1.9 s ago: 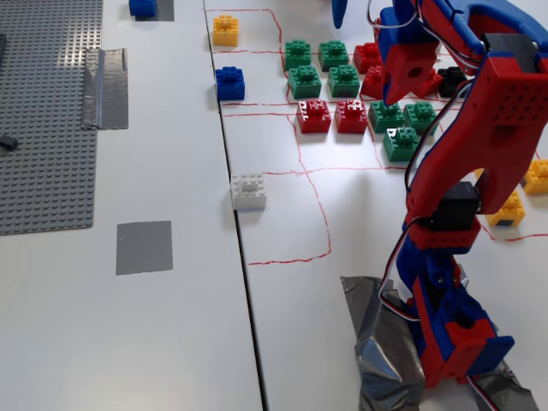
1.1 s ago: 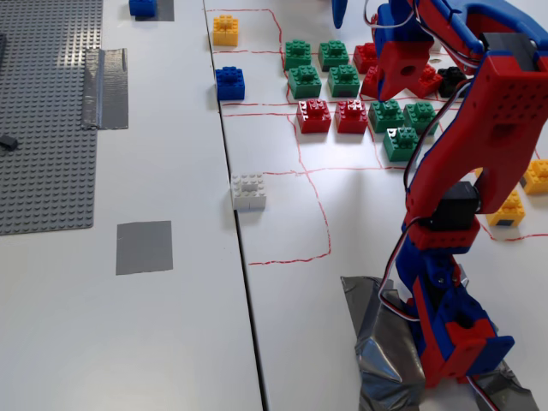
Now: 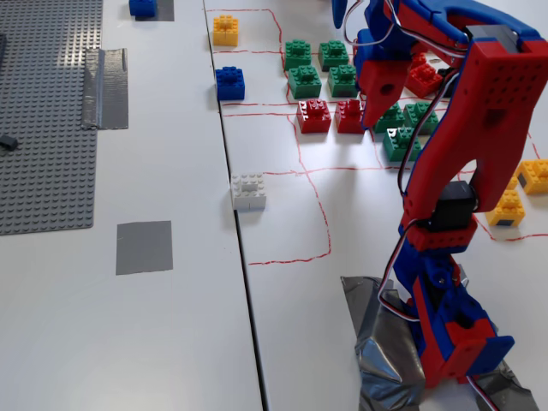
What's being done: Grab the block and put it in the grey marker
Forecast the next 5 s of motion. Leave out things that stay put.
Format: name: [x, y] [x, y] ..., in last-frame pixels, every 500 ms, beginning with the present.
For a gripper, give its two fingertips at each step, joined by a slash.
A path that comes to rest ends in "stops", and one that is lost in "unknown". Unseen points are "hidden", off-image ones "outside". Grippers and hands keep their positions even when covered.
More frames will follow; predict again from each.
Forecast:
red block: [350, 116] [350, 116] [350, 116] [350, 116] [351, 118] [356, 110] [350, 99] [294, 113] [237, 127] [198, 181] [181, 212]
red and blue gripper: [364, 129]/[362, 88] [361, 127]/[360, 87] [359, 130]/[357, 91] [357, 134]/[355, 95] [356, 134]/[353, 104] [360, 126]/[355, 96] [359, 115]/[347, 86] [307, 128]/[283, 99] [255, 141]/[219, 113] [219, 192]/[175, 175] [202, 222]/[159, 208]

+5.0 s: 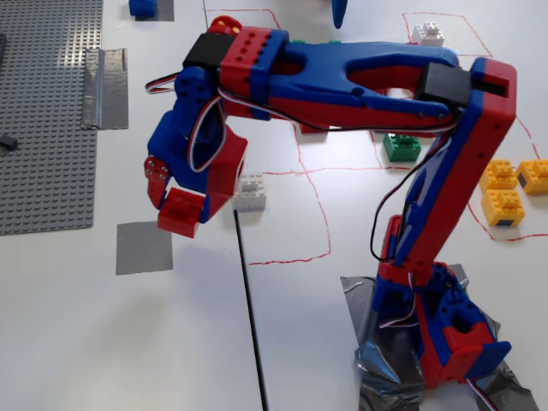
red block: [181, 212] [146, 234] [143, 239] [146, 237] [149, 241] stops
red and blue gripper: [202, 222]/[159, 208] [169, 242]/[122, 228] [165, 247]/[122, 231] [166, 246]/[126, 226] [170, 250]/[130, 231] [170, 249]/[117, 223] [178, 241]/[118, 211] [204, 199]/[152, 170] [241, 137]/[205, 110] [312, 85]/[301, 71] [401, 67]/[398, 53]

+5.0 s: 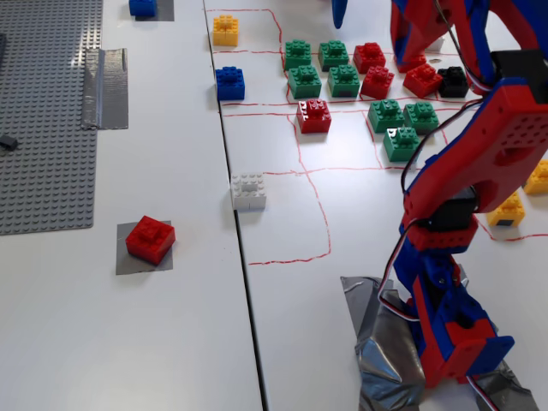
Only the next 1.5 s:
red and blue gripper: [401, 67]/[398, 53] [443, 65]/[441, 50] [400, 79]/[397, 63] [391, 89]/[389, 70]

